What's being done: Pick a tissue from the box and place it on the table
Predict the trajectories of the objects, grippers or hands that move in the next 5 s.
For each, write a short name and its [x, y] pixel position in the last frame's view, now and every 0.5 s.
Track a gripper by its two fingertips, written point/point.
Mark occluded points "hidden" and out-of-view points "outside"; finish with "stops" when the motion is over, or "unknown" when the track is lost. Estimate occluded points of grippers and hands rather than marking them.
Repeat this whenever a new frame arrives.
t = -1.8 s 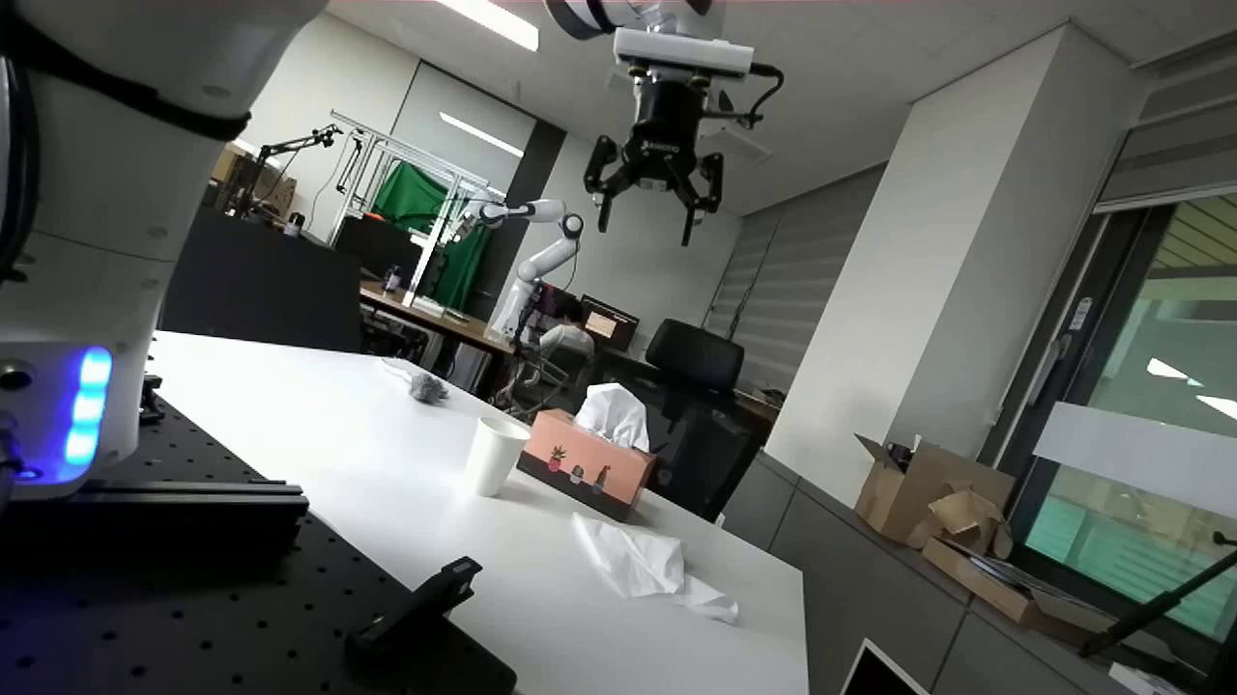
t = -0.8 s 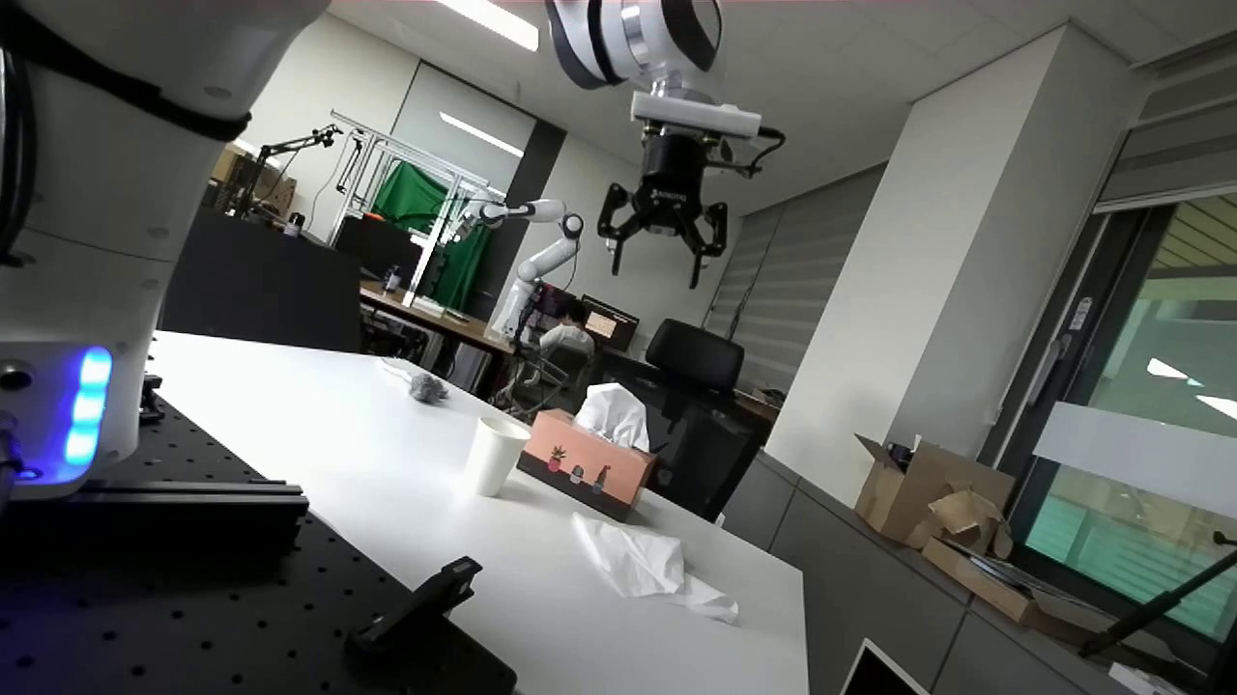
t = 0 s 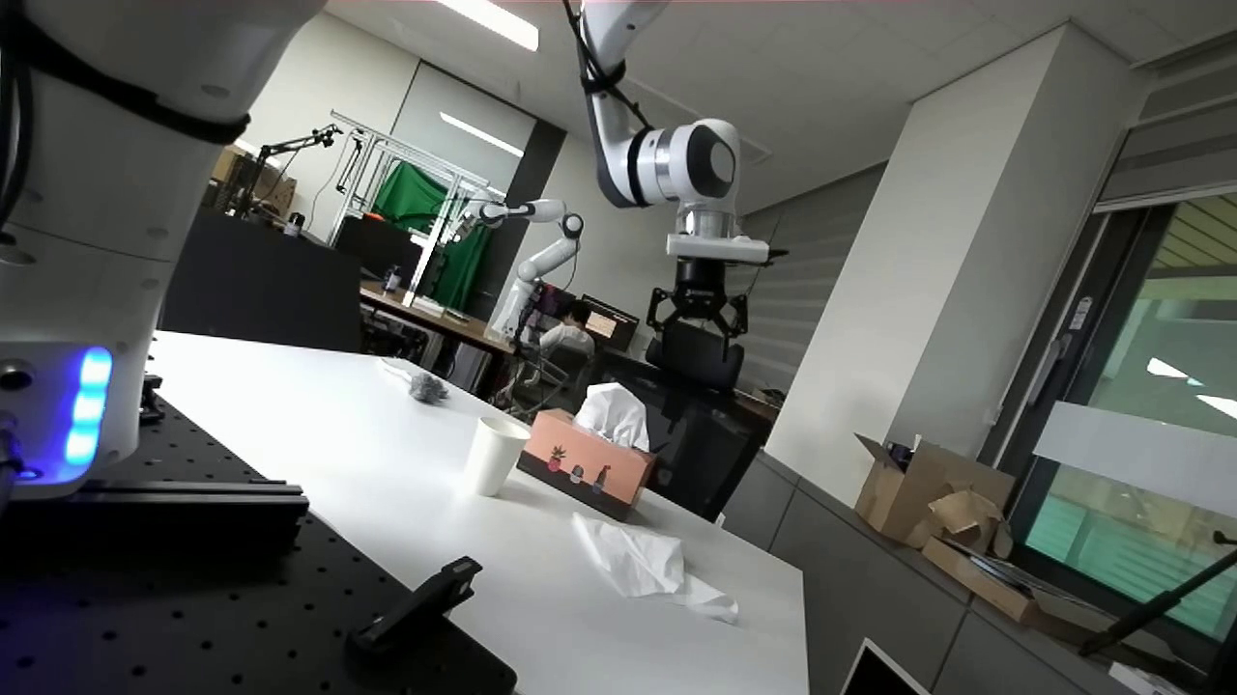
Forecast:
gripper: [721, 357]/[666, 354] [696, 356]/[649, 350] [680, 347]/[640, 345] [680, 347]/[640, 345] [669, 349]/[632, 348] [632, 361]/[604, 363] [639, 369]/[615, 372] [634, 385]/[612, 388] [639, 388]/[616, 396] [635, 392]/[611, 403] [648, 375]/[622, 390]

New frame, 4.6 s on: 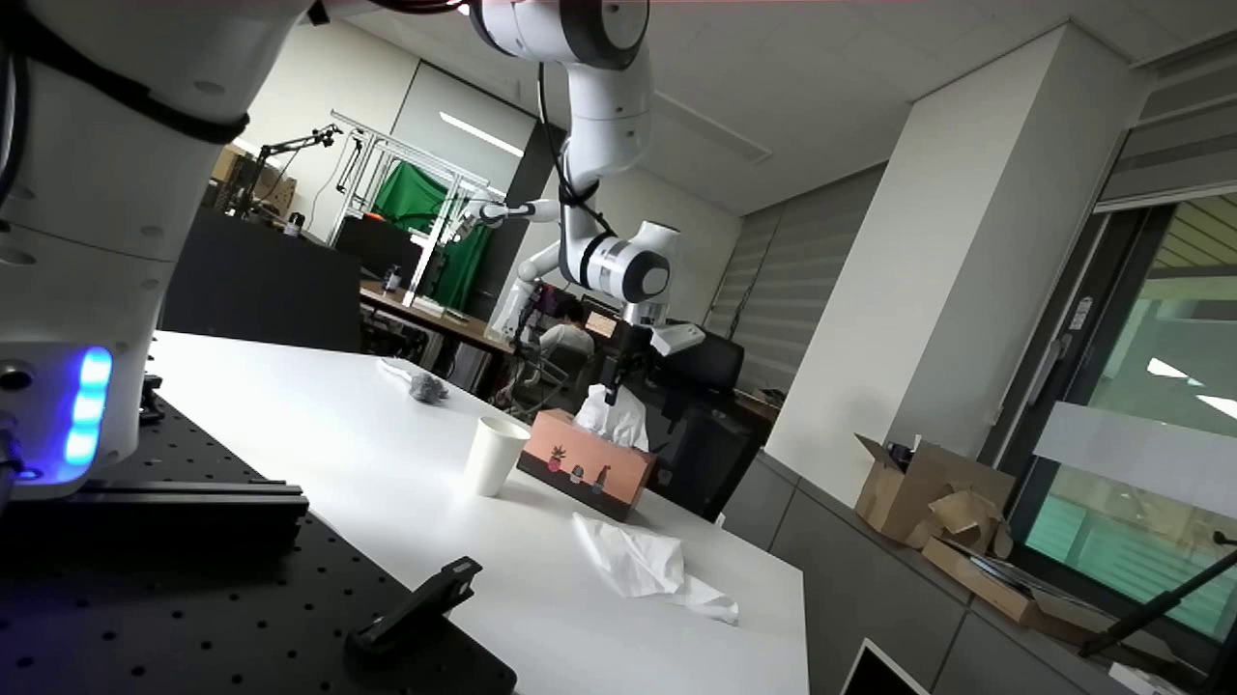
white tissue: [613, 415] [612, 413] [611, 411] [631, 402] [651, 392] [712, 413] [698, 469] [669, 491] [640, 513] [613, 534] [614, 546]
gripper: [637, 390]/[612, 402] [648, 375]/[624, 389] [637, 390]/[626, 394] [646, 386]/[645, 387] [691, 359]/[691, 359] [748, 370]/[747, 370] [720, 425]/[720, 425] [676, 434]/[676, 434] [654, 453]/[654, 452] [645, 493]/[645, 492] [688, 501]/[673, 495]

